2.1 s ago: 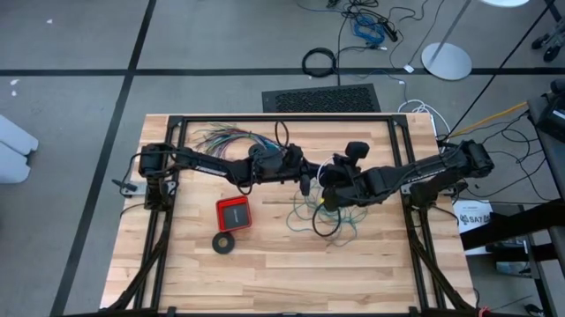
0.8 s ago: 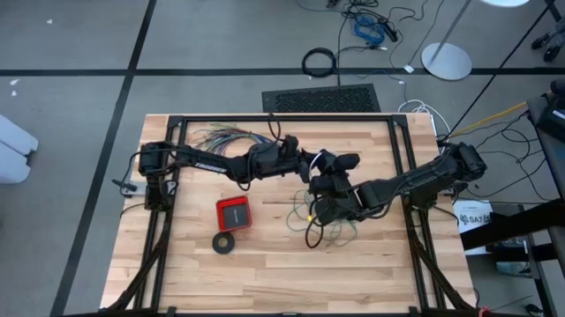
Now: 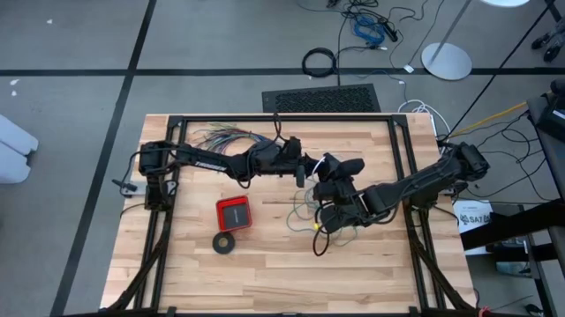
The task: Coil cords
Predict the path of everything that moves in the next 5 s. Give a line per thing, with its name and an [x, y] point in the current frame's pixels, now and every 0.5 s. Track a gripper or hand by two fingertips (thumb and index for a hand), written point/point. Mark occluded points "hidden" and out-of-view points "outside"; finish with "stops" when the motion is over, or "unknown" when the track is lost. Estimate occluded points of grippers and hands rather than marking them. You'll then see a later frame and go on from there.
black spool: [325, 169] [326, 180] [326, 184] [327, 176] [328, 160] [328, 155] [328, 151] stops
white cord: [318, 165] [321, 167] [325, 169] [326, 164] [327, 154] [326, 151] stops
robot's left gripper: [329, 168]/[329, 168] [329, 174]/[329, 174] [328, 178]/[328, 178] [328, 168]/[328, 168] [326, 148]/[326, 148] [324, 143]/[324, 143] [324, 140]/[324, 140] stops
robot's right gripper: [327, 152]/[327, 152] [334, 149]/[334, 149] [341, 145]/[341, 145] [353, 150]/[353, 150] [341, 161]/[341, 161] [321, 160]/[321, 160] [321, 166]/[322, 165] [323, 171]/[324, 170] [324, 174]/[325, 173] [323, 178]/[323, 178] [325, 182]/[325, 181]

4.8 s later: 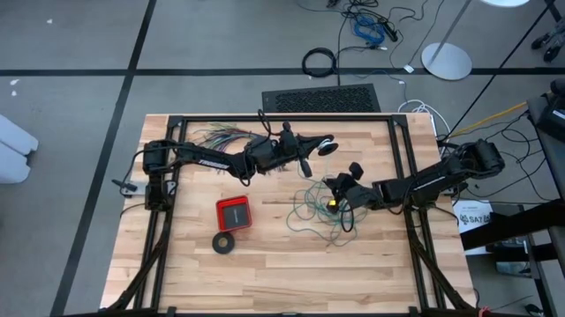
black spool: [328, 149] [328, 150] [328, 151] [328, 158] [328, 165] [329, 163] [329, 155] [329, 149] [327, 144] [325, 139] [325, 140]
white cord: [326, 147] [325, 149] [325, 150] [325, 157] [326, 163] [328, 159] [328, 152] [329, 146] [335, 138] [342, 130] [344, 132]
robot's left gripper: [323, 137]/[323, 137] [321, 133]/[321, 133] [322, 139]/[322, 139] [326, 149]/[326, 149] [326, 158]/[326, 158] [325, 149]/[325, 149] [325, 139]/[325, 139] [325, 141]/[325, 141] [326, 144]/[326, 145] [321, 132]/[321, 132] [319, 126]/[319, 126]
robot's right gripper: [324, 182]/[325, 181] [324, 181]/[324, 181] [314, 176]/[314, 176] [322, 176]/[322, 176] [333, 171]/[333, 171] [328, 172]/[328, 172] [327, 171]/[327, 171] [310, 181]/[310, 181] [309, 187]/[310, 185] [310, 192]/[314, 186] [310, 199]/[313, 194]

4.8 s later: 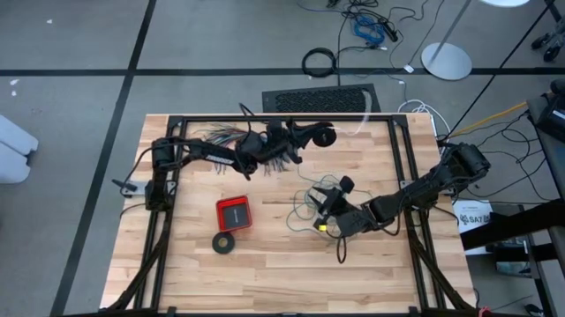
black spool: [324, 137] [327, 144] [331, 153] [330, 158] [318, 146] [316, 148] [314, 149] [315, 152] [315, 154] stops
white cord: [346, 126] [340, 141] [335, 154] [333, 157] [323, 147] [320, 149] [318, 150] [317, 150] stops
robot's left gripper: [319, 125]/[319, 126] [321, 130]/[321, 130] [326, 143]/[326, 143] [328, 149]/[328, 149] [311, 136]/[311, 137] [309, 139]/[309, 139] [309, 139]/[309, 139] [309, 140]/[309, 141] [310, 143]/[310, 143] [311, 145]/[311, 145] [313, 147]/[313, 148]
robot's right gripper: [310, 194]/[314, 189] [315, 205]/[319, 199] [330, 198]/[335, 193] [330, 187]/[333, 185] [331, 169]/[334, 167] [326, 171]/[331, 168] [330, 172]/[333, 170] [332, 169]/[335, 168] [333, 166]/[335, 165] [331, 169]/[331, 169] [306, 171]/[306, 171]

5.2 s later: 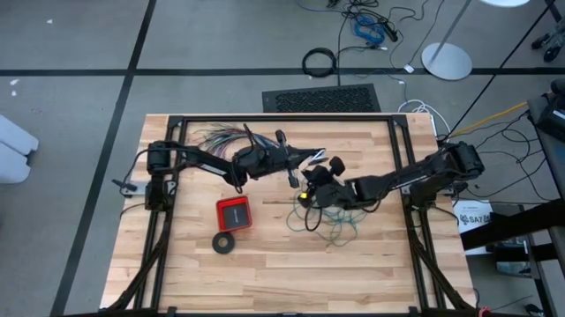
robot's left gripper: [314, 150]/[314, 151] [315, 155]/[315, 155] [317, 165]/[317, 165] [314, 153]/[314, 153] [313, 152]/[313, 152] [313, 151]/[313, 151] [311, 147]/[311, 147] [312, 148]/[312, 149] [311, 147]/[311, 148] [314, 152]/[314, 153] [315, 154]/[315, 154]
robot's right gripper: [304, 171]/[304, 171] [312, 171]/[312, 171] [338, 163]/[338, 163] [337, 160]/[337, 160] [336, 165]/[337, 164] [338, 165]/[338, 165] [336, 169]/[338, 167] [335, 169]/[337, 167] [336, 166]/[337, 166] [314, 161]/[314, 161] [307, 165]/[307, 165]

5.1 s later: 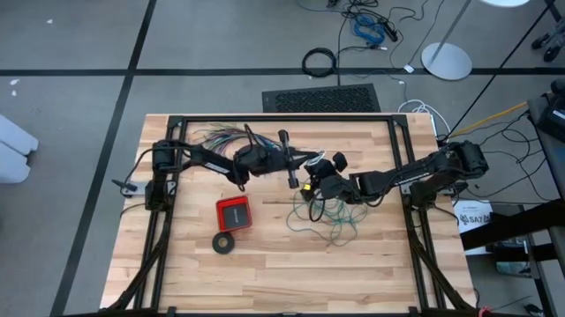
human hand: outside outside outside outside outside [298, 305]/[308, 307] [301, 300]/[312, 304] [305, 294]/[316, 299] stops
robot's left gripper: [316, 154]/[316, 155] [317, 159]/[317, 160] [317, 164]/[317, 164] [328, 163]/[328, 163] [339, 160]/[339, 161] [340, 162]/[340, 162] [341, 152]/[340, 152] stops
robot's right gripper: [306, 167]/[306, 167] [302, 171]/[302, 171] [315, 171]/[315, 171] [329, 165]/[329, 165] [342, 159]/[342, 159] [341, 160]/[341, 160] [342, 154]/[342, 154] stops

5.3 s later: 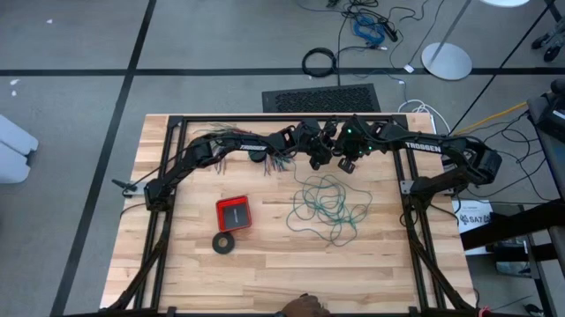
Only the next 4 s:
human hand: [305, 295]/[315, 299] [305, 295]/[315, 299] [302, 295]/[312, 299] [297, 296]/[307, 299] stops
robot's left gripper: [343, 151]/[342, 151] [343, 151]/[342, 151] [342, 151]/[342, 152] [337, 155]/[337, 156] [334, 158]/[334, 158] [334, 158]/[333, 159] [334, 158]/[333, 159] [333, 158]/[332, 160] [334, 157]/[330, 162]
robot's right gripper: [343, 154]/[343, 154] [344, 154]/[344, 154] [345, 157]/[345, 157] [347, 159]/[348, 158] [349, 161]/[350, 160] [351, 163]/[352, 161] [347, 160]/[347, 159] [335, 159]/[337, 156] [337, 159]/[339, 156]

